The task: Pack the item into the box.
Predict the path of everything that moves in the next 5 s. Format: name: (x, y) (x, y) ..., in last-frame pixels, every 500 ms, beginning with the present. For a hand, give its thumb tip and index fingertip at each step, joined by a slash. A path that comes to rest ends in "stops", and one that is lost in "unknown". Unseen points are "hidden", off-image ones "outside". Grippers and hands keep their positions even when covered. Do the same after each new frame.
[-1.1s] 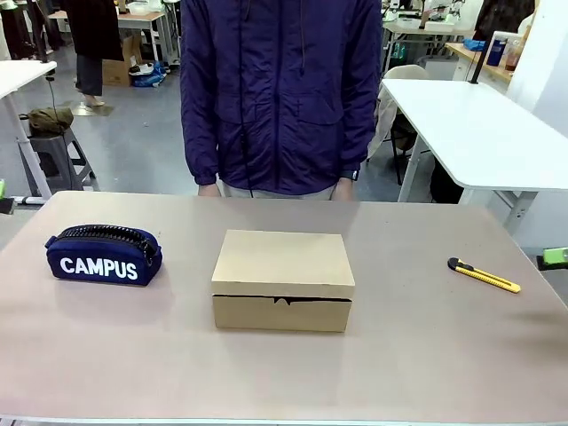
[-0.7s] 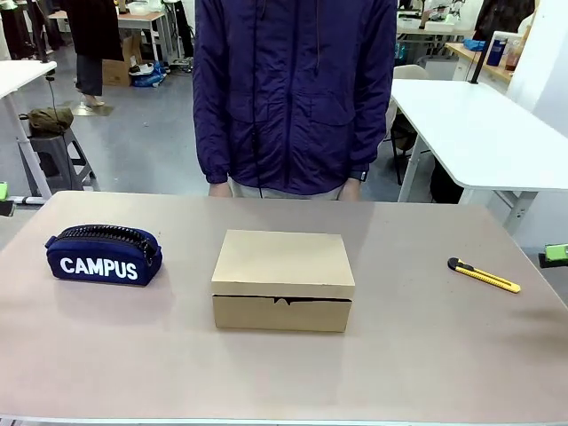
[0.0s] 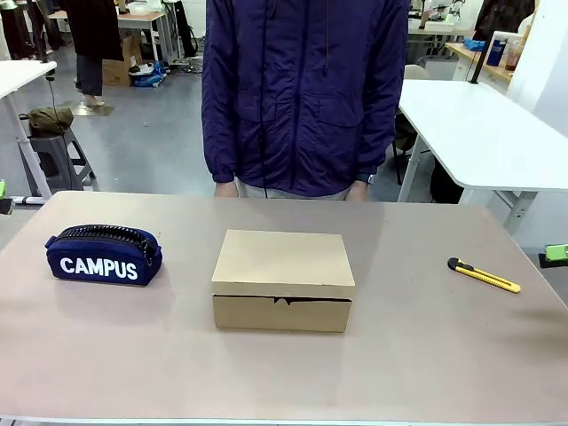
brown cardboard box: (283, 280) (283, 280) (279, 280) (286, 256) stops
hand on the left: (238, 211)/(232, 225) (247, 171)/(247, 181) (242, 221)/(229, 241) (282, 193)/(287, 220) (229, 260)/(253, 303) (234, 242)/(243, 270) (239, 223)/(234, 237) (241, 213)/(227, 219) (241, 217)/(225, 223) (255, 212)/(248, 223) (256, 196)/(248, 206)
hand on the right: (345, 214)/(350, 229) (347, 177)/(343, 185) (354, 236)/(351, 264) (325, 239)/(321, 270) (265, 198)/(275, 206) (289, 208)/(303, 218) (313, 218)/(331, 229) (327, 225)/(348, 235) (327, 228)/(347, 234) (311, 214)/(318, 229) (307, 203)/(314, 214)

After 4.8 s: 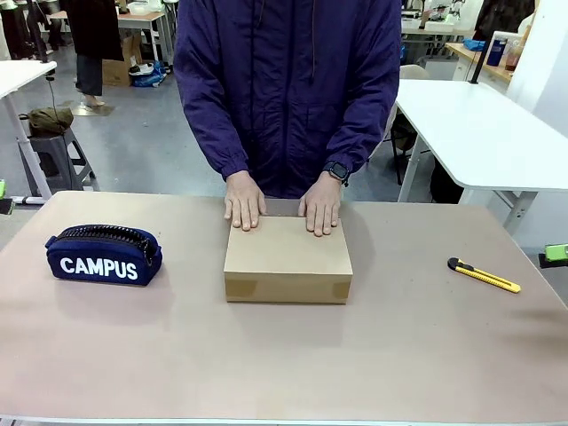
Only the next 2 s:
hand on the left: (264, 212)/(255, 225) (244, 172)/(238, 178) (236, 187)/(230, 196) (227, 202)/(222, 214) (222, 211)/(217, 225)
hand on the right: (301, 214)/(310, 230) (315, 185)/(320, 189) (320, 197)/(325, 204) (325, 208)/(330, 220) (328, 215)/(333, 229)

